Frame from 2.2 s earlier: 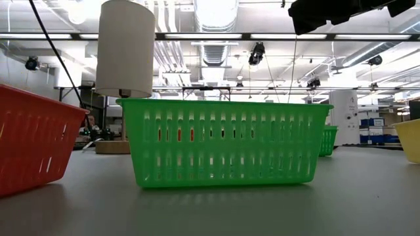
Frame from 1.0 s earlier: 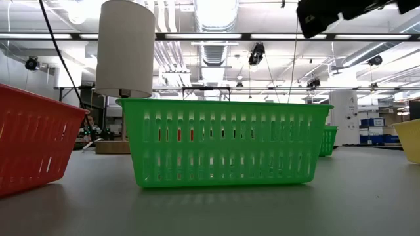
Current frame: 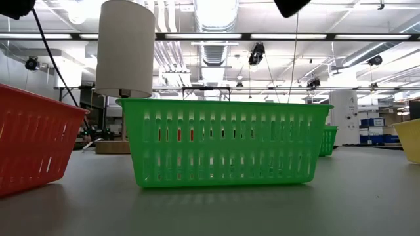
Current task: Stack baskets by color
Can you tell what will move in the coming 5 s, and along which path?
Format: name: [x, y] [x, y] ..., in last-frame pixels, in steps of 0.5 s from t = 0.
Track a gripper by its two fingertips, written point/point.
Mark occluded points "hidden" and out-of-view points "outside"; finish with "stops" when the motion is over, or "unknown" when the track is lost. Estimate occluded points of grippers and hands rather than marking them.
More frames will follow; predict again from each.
green plastic basket: [224, 142] [224, 142] [224, 142] [223, 141] [222, 109] [237, 81] [261, 82] [281, 101] [290, 114] [291, 124] [293, 133]
robot's right gripper: outside [249, 6]/[248, 8] [246, 83]/[236, 94] [239, 137]/[234, 137] [233, 107]/[233, 107] [251, 70]/[251, 70] [275, 72]/[275, 72] [292, 94]/[292, 94] [296, 112]/[296, 112] [296, 119]/[296, 119] [298, 120]/[296, 119]

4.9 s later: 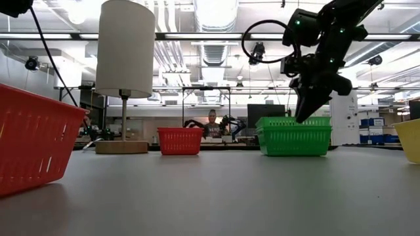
yellow plastic basket: [410, 140] [410, 140] [410, 140] [410, 140] [410, 140] [403, 139] [394, 137] [361, 112] [322, 80] [318, 79] [313, 77]
robot's left gripper: outside outside outside outside outside outside outside outside outside [297, 33]/[289, 24] [291, 46]/[289, 44]
robot's right gripper: [297, 120]/[296, 119] [303, 104]/[301, 104] [328, 74]/[324, 78] [419, 53]/[403, 64] outside outside outside [414, 74]/[414, 74] [370, 77]/[370, 77] [367, 74]/[367, 74] [366, 73]/[366, 73]

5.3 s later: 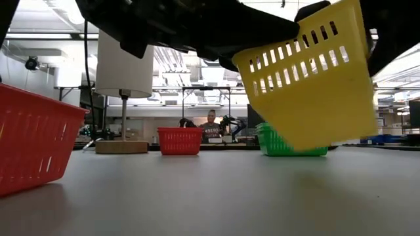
yellow plastic basket: [311, 77] [253, 60] [167, 40] [43, 53] [7, 81] hidden hidden hidden hidden hidden hidden
robot's left gripper: [290, 45]/[290, 45] [280, 44]/[280, 44] outside [25, 18]/[25, 18] outside outside outside outside outside outside outside
robot's right gripper: [363, 70]/[355, 70] [368, 6]/[334, 17] outside outside outside outside outside outside outside outside outside

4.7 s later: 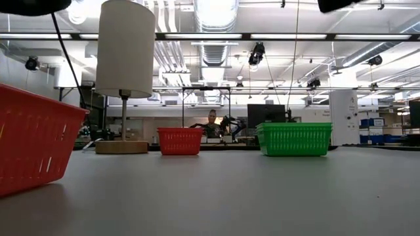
red plastic basket: [35, 139] [35, 139] [35, 139] [35, 139] [37, 139] [40, 141] [47, 142] [58, 143] [58, 143] [58, 143] [62, 142]
robot's left gripper: outside outside outside outside outside outside outside outside [23, 113]/outside [24, 152]/outside [24, 153]/[24, 153]

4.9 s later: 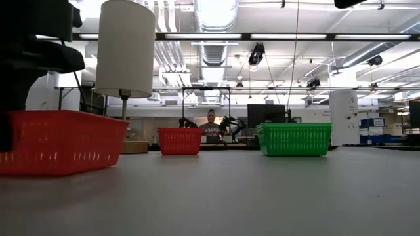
red plastic basket: [60, 142] [86, 119] [114, 93] [135, 79] [153, 72] [170, 65] [182, 64] [196, 78] [195, 97] [183, 94] [180, 120]
robot's left gripper: [21, 153]/[20, 154] [63, 128]/[63, 128] [99, 103]/[99, 103] [112, 102]/[112, 102] [142, 86]/[142, 86] [150, 76]/[149, 76] [160, 73]/[157, 74] [176, 42]/[163, 47] [164, 5]/[161, 9] outside outside
robot's right gripper: outside outside outside outside outside [216, 14]/[196, 25] [223, 20]/[222, 21] [220, 56]/[220, 56] [197, 83]/[197, 83] [182, 84]/[182, 84] [179, 114]/[179, 114]

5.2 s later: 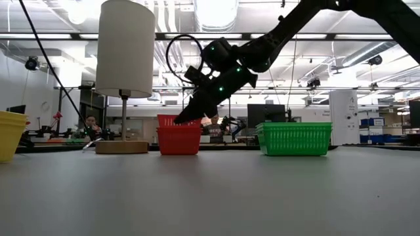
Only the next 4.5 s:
red plastic basket: [179, 129] [179, 137] stops
robot's left gripper: outside [148, 1]/[146, 5] [131, 28]/[129, 30] [113, 56]/[111, 56] [109, 54]/[106, 54] [102, 30]/[100, 28] [99, 30]/[98, 26] [101, 33]/[100, 30] [102, 35]/[101, 32] [103, 37]/[102, 34]
robot's right gripper: [178, 118]/[178, 118] [185, 102]/[186, 102] [213, 70]/[211, 71] [282, 65]/[279, 65] [312, 60]/[310, 60] [328, 54]/[326, 54] [336, 40]/[332, 41] [335, 44]/[331, 46] stops

